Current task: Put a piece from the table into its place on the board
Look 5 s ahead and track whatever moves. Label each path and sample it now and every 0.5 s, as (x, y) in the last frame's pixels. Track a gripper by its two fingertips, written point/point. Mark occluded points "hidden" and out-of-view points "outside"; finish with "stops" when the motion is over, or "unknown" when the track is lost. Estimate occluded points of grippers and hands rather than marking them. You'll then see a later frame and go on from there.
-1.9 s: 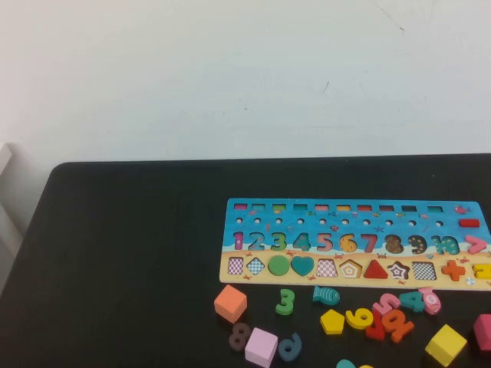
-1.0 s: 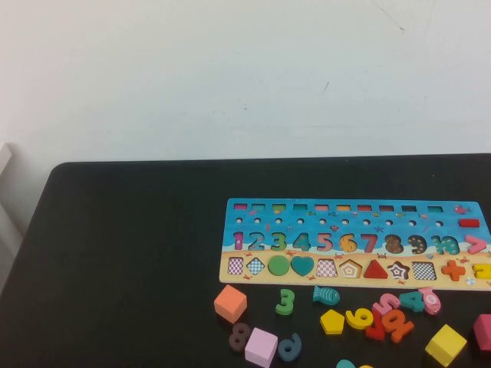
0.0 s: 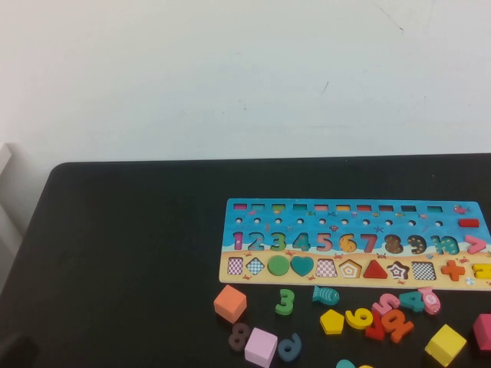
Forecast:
robot's left gripper: (28, 343)/(28, 343) (98, 313)/(98, 313) (243, 265)/(243, 265) (328, 280)/(330, 284) (353, 307)/(362, 339) (349, 315)/(358, 345) (348, 312)/(357, 341) (342, 317)/(349, 338) (338, 290)/(343, 312) (379, 248)/(387, 269) (360, 258)/(370, 277)

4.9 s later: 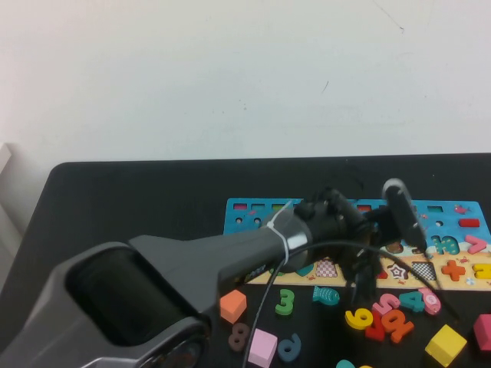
robot's left gripper: (372, 248)/(382, 268) (360, 258)/(371, 276) (366, 250)/(377, 268) (362, 255)/(373, 274) (360, 257)/(374, 279) (361, 231)/(373, 258) (391, 248)/(392, 249) (383, 257)/(384, 257) (380, 261)/(380, 262) (383, 258)/(384, 258) (375, 255)/(375, 255)

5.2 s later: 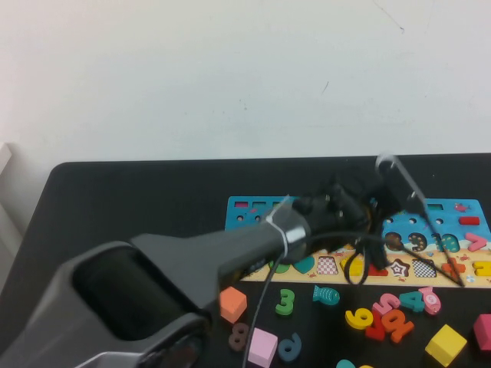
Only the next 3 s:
robot's left gripper: (385, 223)/(385, 223) (383, 201)/(383, 201) (276, 248)/(276, 248) (195, 287)/(195, 288) (88, 301)/(88, 301) outside outside

